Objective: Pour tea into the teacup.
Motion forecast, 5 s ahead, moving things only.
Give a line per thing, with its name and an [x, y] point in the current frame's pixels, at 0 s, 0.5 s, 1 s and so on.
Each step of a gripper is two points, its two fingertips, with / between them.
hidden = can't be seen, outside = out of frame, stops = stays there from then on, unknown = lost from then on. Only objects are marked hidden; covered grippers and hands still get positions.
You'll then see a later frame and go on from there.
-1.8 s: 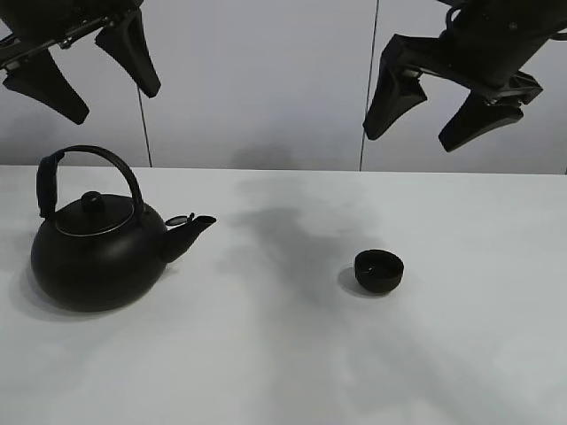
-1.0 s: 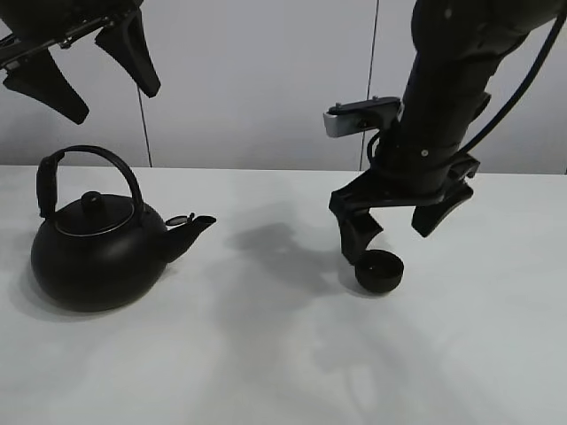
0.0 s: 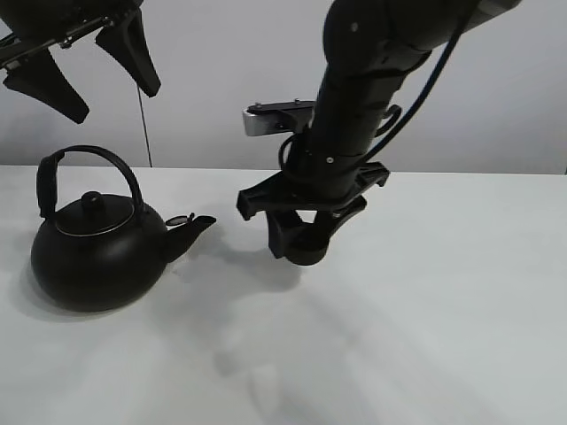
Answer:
small black teacup: [305, 244] [280, 270] stops
left gripper: [82, 120]/[154, 94] [82, 120]/[154, 94] [82, 120]/[154, 94] [83, 120]/[155, 93] [83, 120]/[155, 93] [83, 120]/[155, 93] [83, 120]/[155, 93] [83, 119]/[155, 92] [84, 117]/[156, 90] [81, 113]/[148, 88] [57, 83]/[82, 68]
right gripper: [277, 257]/[315, 245] [254, 283]/[291, 271] [254, 280]/[294, 265] [265, 250]/[327, 228] [507, 188]/[531, 171] outside outside outside outside outside outside

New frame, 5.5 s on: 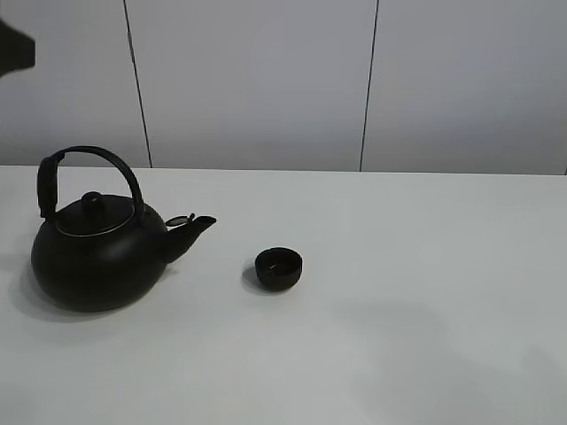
black teapot: [105, 243] [105, 243] [105, 243] [105, 243] [105, 243] [105, 243] [105, 243] [105, 243] [110, 242] [129, 225] [149, 215]
left gripper: [34, 54]/[20, 50] [49, 120]/[29, 114] [64, 186]/[38, 179] [81, 186]/[54, 181] [89, 174]/[60, 171] [86, 193]/[75, 176] [83, 210]/[80, 183] [83, 213]/[69, 186] [89, 211]/[77, 183] [108, 194]/[98, 166] [127, 183]/[120, 155]

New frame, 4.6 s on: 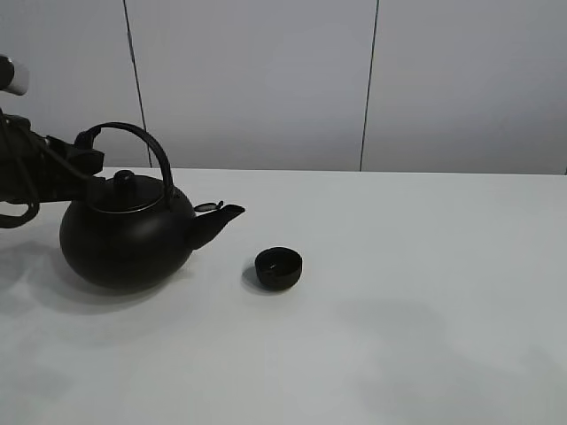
black teapot: [133, 222] [153, 214] [155, 212] [153, 213] [152, 213] [158, 212] [169, 217] [169, 212] [171, 214] [176, 221] [177, 213]
left gripper: [112, 190]/[103, 162] [131, 181]/[125, 153] [134, 180]/[128, 152] [133, 180]/[128, 152] [133, 181]/[128, 151] [141, 180]/[137, 150] [152, 185]/[151, 153] [153, 181]/[155, 149] [156, 183]/[159, 149] [163, 192]/[168, 156] [164, 184]/[169, 148]

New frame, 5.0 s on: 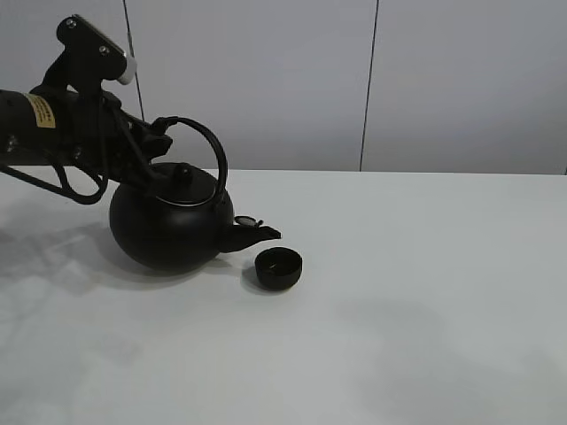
black teapot: [177, 212] [176, 214] [176, 214] [183, 212] [173, 164] [120, 190] [89, 217] [80, 242] [81, 259] [83, 268] [82, 269]
left gripper: [164, 183]/[169, 147] [164, 186]/[170, 149] [164, 186]/[170, 149] [169, 182]/[172, 148] [153, 124]/[146, 103] [96, 149]/[84, 132] [64, 178]/[49, 160] [54, 202]/[38, 183] [50, 219]/[39, 198] [52, 225]/[44, 202] [58, 208]/[41, 195]

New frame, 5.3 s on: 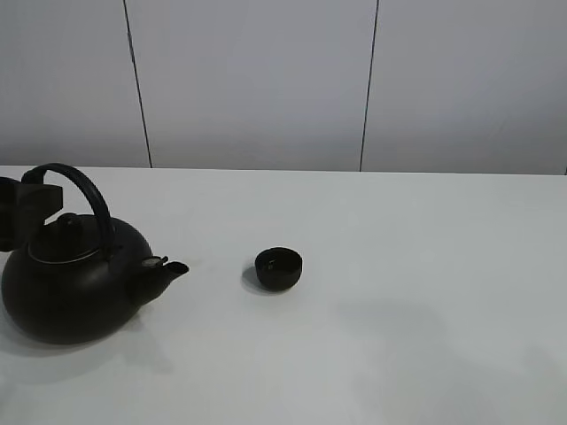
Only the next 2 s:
left gripper: [62, 198]/[40, 190] [35, 147]/[16, 141] outside outside outside

